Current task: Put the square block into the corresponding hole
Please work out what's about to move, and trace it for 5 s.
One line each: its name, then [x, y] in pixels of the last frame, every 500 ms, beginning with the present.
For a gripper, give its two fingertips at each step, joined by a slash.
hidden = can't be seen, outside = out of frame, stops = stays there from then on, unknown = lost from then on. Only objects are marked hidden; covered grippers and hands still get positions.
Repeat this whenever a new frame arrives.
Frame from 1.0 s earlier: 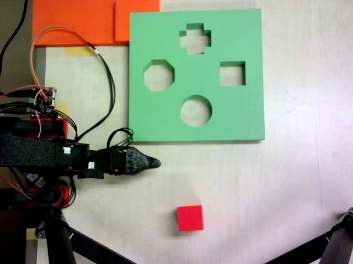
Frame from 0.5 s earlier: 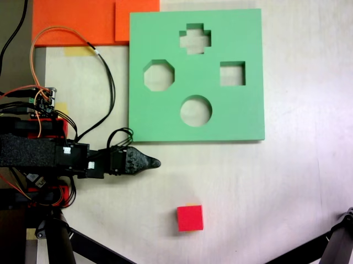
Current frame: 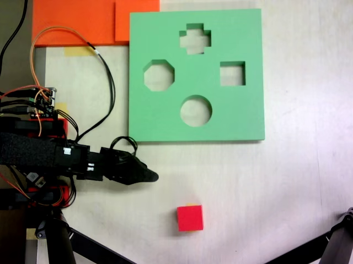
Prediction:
red square block: [190, 218] [190, 218] [190, 218] [190, 218] hidden [190, 206] [192, 186] [199, 134] [213, 90] [217, 78] [225, 73]
gripper: [162, 171]/[148, 166] [142, 208]/[138, 185] [161, 221]/[152, 187] [201, 252]/[185, 203] [198, 239]/[187, 204] [189, 227]/[183, 204] [189, 220]/[184, 196] [193, 127]/[184, 103] [222, 96]/[212, 74] [224, 94]/[215, 73] [234, 88]/[224, 67]

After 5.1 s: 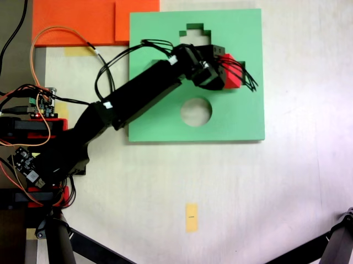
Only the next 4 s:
red square block: [227, 71] [229, 68] [231, 68] [233, 69] stops
gripper: [235, 88]/[226, 67] [238, 82]/[228, 61] [238, 84]/[228, 63] [243, 88]/[233, 66] [256, 103]/[236, 59] [224, 85]/[188, 59] [189, 187]/[169, 166] [167, 159]/[155, 157] [163, 160]/[148, 158]

